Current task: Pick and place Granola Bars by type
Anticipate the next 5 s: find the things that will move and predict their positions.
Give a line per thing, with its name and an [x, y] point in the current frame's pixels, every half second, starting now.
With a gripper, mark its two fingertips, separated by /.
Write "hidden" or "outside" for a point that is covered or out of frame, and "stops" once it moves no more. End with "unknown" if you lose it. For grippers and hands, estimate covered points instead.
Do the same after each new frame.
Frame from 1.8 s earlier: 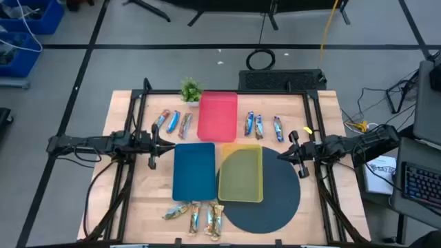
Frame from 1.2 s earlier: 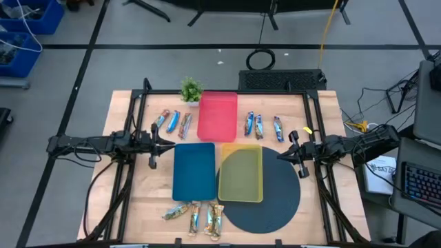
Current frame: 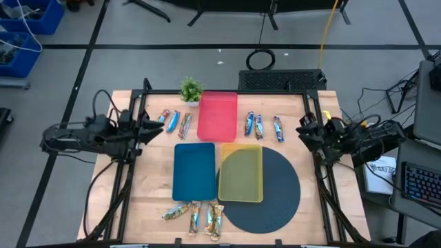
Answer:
dark blue granola bar: [278, 129] [278, 129] [278, 129] [278, 129] [278, 129] [278, 129] [278, 129] [278, 129] hidden hidden [227, 156]
robot's left gripper: [166, 125]/[165, 130] [173, 118]/[173, 126] [173, 122]/[174, 130] [173, 120]/[174, 127] [174, 123]/[174, 130] [174, 124]/[173, 132] [174, 124]/[173, 132] [174, 124]/[173, 132] [173, 122]/[173, 130] [179, 129]/[179, 138] [182, 132]/[181, 140]
robot's right gripper: [299, 134]/[296, 128] [291, 92]/[298, 88] [274, 78]/[285, 75] [281, 97]/[291, 97] [279, 126]/[288, 126] [277, 131]/[286, 131] [276, 132]/[284, 133] [278, 131]/[279, 131] [259, 121]/[259, 121] [219, 136]/[220, 136] [230, 165]/[231, 165]

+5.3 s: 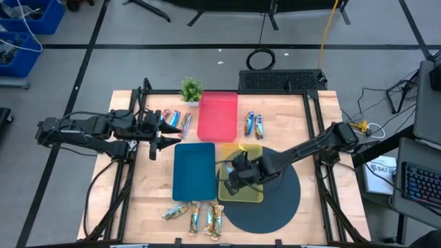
dark blue granola bar: [233, 174] [242, 186] stops
blue and brown granola bar: [258, 127] [258, 127] [258, 127] [258, 127] [258, 127] [260, 127] [264, 128] [256, 121] [241, 154] [245, 172] [245, 177]
robot's right gripper: [236, 181]/[237, 180] [242, 195]/[244, 194] [246, 174]/[251, 172] [256, 115]/[263, 114] [258, 118]/[266, 118] [254, 126]/[262, 127] [263, 130]/[263, 130] [253, 121]/[253, 121] [242, 160]/[242, 160] [242, 171]/[242, 171] [241, 175]/[244, 169]

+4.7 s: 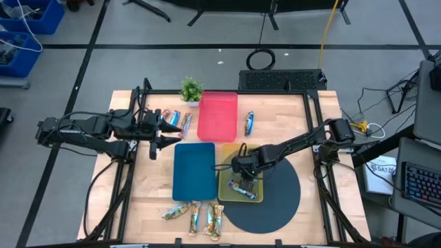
blue granola bar: [249, 123] hidden [249, 123] [249, 123] [250, 123] [252, 123] [245, 144] [243, 158] stops
robot's left gripper: [182, 131]/[181, 139] [182, 132]/[181, 140] [182, 131]/[181, 139] [182, 132]/[181, 141] [182, 135]/[180, 143] [182, 133]/[181, 142] [182, 130]/[182, 139] [179, 132]/[180, 140] [164, 123]/[170, 128] [170, 123]/[177, 126] [177, 125]/[186, 129]
robot's right gripper: [243, 176]/[243, 175] [239, 153]/[242, 148] [247, 110]/[252, 109] [246, 123]/[252, 123] [249, 129]/[249, 129] [258, 124]/[258, 124] [247, 147]/[247, 147] [245, 161]/[246, 161] [237, 164]/[240, 158] [242, 153]/[242, 147] [244, 152]/[244, 146]

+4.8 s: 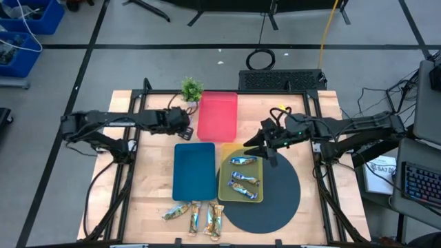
silver and light blue granola bar: hidden hidden [185, 125] [196, 117] [206, 110] [215, 106] [216, 113] stops
robot's left gripper: [177, 125]/[185, 129] [181, 127]/[190, 131] [181, 126]/[182, 126] [186, 117]/[186, 117] [203, 107]/[203, 108] [213, 109]/[213, 110] [210, 108]/[213, 113] [183, 104]/[189, 110] [167, 113]/[175, 117] [169, 124]/[176, 128] [176, 131]/[176, 131]

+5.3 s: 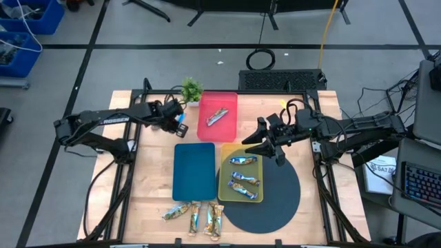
light blue granola bar: [178, 122] [198, 112] [213, 119] [218, 123] stops
light blue and orange granola bar: [161, 120] [160, 121] [160, 121] [160, 121] [160, 121] [160, 121] [160, 121] [160, 121] [174, 117] [191, 112] [208, 113]
robot's left gripper: [177, 126]/[178, 127] [197, 117]/[197, 117] [213, 123]/[213, 123] [215, 129]/[215, 129] [209, 115]/[214, 120] [170, 106]/[175, 108] [157, 119]/[163, 122] [156, 124]/[162, 127] [163, 129]/[165, 129] [186, 120]/[187, 120] [210, 115]/[210, 115]
robot's right gripper: [245, 150]/[242, 143] [245, 150]/[242, 143] [245, 151]/[242, 144] [245, 152]/[242, 145] [245, 153]/[242, 147] [236, 174]/[235, 168] [238, 174]/[236, 167] [237, 173]/[236, 167] [236, 171]/[234, 165] stops

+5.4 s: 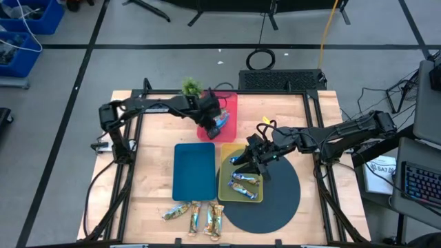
gold granola bar: [217, 223] [217, 223] [217, 223] [217, 223] [217, 223] [217, 223] [217, 223] [218, 222] [216, 217] [209, 196] [203, 176]
robot's left gripper: [215, 127]/[216, 127] [215, 129]/[215, 129] [211, 124]/[214, 130] [197, 128]/[201, 137] [187, 147]/[187, 158] [186, 150]/[185, 162] [186, 150]/[186, 162] [186, 150]/[186, 161] [186, 149]/[186, 161] stops
robot's right gripper: [235, 171]/[233, 164] [237, 178]/[235, 171] [238, 183]/[235, 174] [235, 208]/[228, 197] [225, 216]/[218, 207] [220, 222]/[213, 213] [221, 224]/[215, 215] [221, 221]/[216, 215] [218, 217]/[218, 217] [216, 204]/[216, 204] [204, 171]/[204, 171]

